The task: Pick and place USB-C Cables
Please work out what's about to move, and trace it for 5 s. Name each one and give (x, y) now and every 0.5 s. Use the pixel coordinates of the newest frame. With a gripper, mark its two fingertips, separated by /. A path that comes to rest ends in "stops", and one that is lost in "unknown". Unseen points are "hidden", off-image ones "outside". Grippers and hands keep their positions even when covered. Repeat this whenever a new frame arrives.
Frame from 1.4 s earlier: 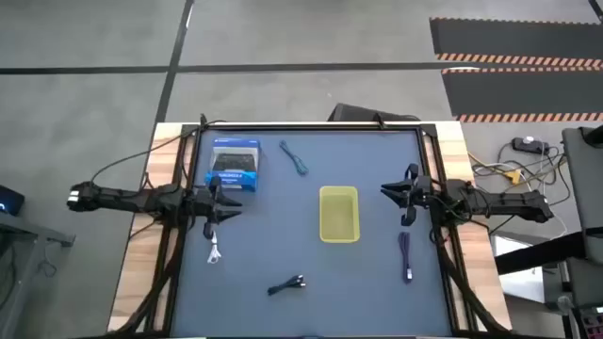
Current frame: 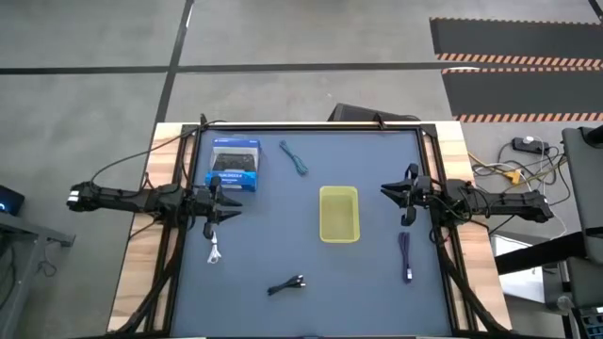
robot's left gripper: (241, 207)/(241, 213) (241, 207)/(241, 213) (241, 207)/(241, 213) (241, 207)/(241, 213) (234, 196)/(232, 201) (225, 188)/(223, 194) (225, 177)/(224, 182) (224, 171)/(224, 177) (219, 164)/(219, 169) (217, 158)/(218, 163) (217, 158)/(218, 163)
robot's right gripper: (378, 193)/(379, 190) (378, 193)/(379, 190) (378, 192)/(379, 190) (378, 193)/(379, 190) (378, 192)/(378, 191) (379, 189)/(379, 187) (380, 194)/(380, 193) (374, 205)/(374, 204) (387, 231)/(389, 230) (410, 261)/(412, 260) (417, 262)/(420, 260)

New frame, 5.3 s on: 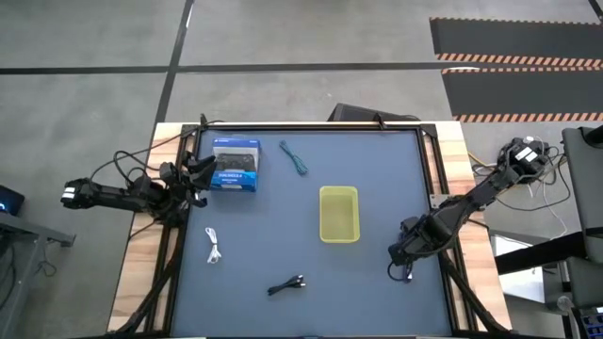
purple bundled cable: (405, 256) (405, 256) (406, 256) (406, 256) (406, 254) (404, 247) (394, 231) (370, 216) (348, 207) (337, 210) (334, 212)
robot's right gripper: (410, 260)/(419, 257) (402, 259)/(413, 255) (401, 260)/(408, 258) (402, 258)/(403, 258) (401, 258)/(402, 258) (402, 246)/(403, 246) (393, 232)/(395, 232) (366, 211)/(367, 211) (340, 202)/(341, 202) (334, 210)/(335, 210) (330, 213)/(331, 212)

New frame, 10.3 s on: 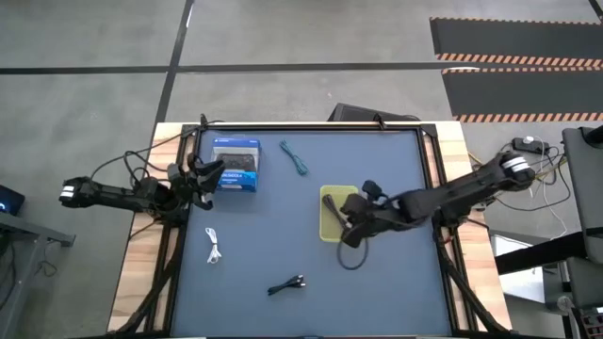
robot's left gripper: (225, 163)/(226, 168) (240, 171)/(241, 175) (257, 171)/(257, 174) (279, 177)/(280, 180) (283, 197)/(286, 199) (231, 248)/(236, 250) (218, 250)/(223, 251) (209, 245)/(220, 247) (212, 245)/(223, 247) (216, 246)/(220, 247) (226, 248)/(227, 248)
robot's right gripper: (340, 210)/(340, 210) (346, 199)/(346, 199) (357, 191)/(357, 191) (369, 189)/(369, 189) stops

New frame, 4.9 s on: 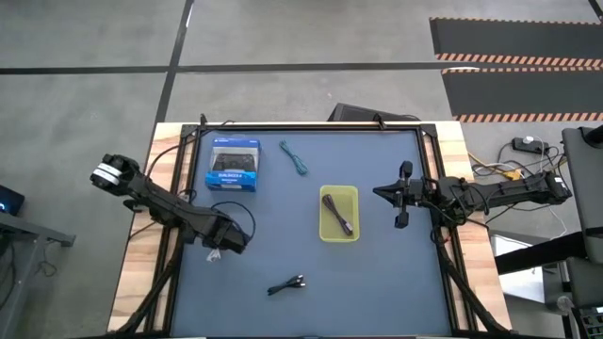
white bundled cable: (215, 244) (260, 229) (299, 236) (302, 232) (303, 225) (309, 226) (312, 226) (313, 222) (314, 218) stops
robot's left gripper: (221, 247)/(222, 247) (264, 237)/(265, 238) (302, 239)/(302, 241) (308, 235)/(308, 237) (306, 226)/(306, 228) (310, 227)/(310, 229) (317, 231)/(317, 233) (317, 228)/(317, 229) (317, 219)/(317, 221) stops
robot's right gripper: (373, 190)/(373, 190) (373, 190)/(373, 190) (373, 193)/(373, 193) (371, 205)/(371, 205) (363, 206)/(363, 206) (347, 208)/(347, 208) (331, 211)/(331, 211) (325, 216)/(324, 209) (323, 221)/(321, 208) (309, 222)/(309, 209) (308, 216)/(308, 216)

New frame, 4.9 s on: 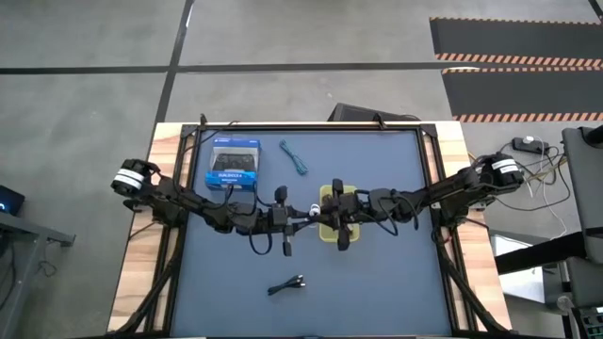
white bundled cable: (315, 216) (315, 216) (315, 216) (324, 214) (333, 213) (342, 212) (340, 211) (338, 211) (336, 213) (335, 215) (331, 220)
robot's left gripper: (317, 218)/(317, 219) (317, 215)/(318, 223) (311, 213)/(313, 227) (297, 203)/(299, 217) (292, 193)/(295, 207) stops
robot's right gripper: (308, 216)/(308, 215) (308, 216)/(308, 215) (309, 215)/(309, 214) (315, 208)/(315, 208) (325, 202)/(325, 202) (336, 205)/(337, 205) (335, 201)/(335, 201) (331, 205)/(331, 204) (329, 207)/(330, 207) stops

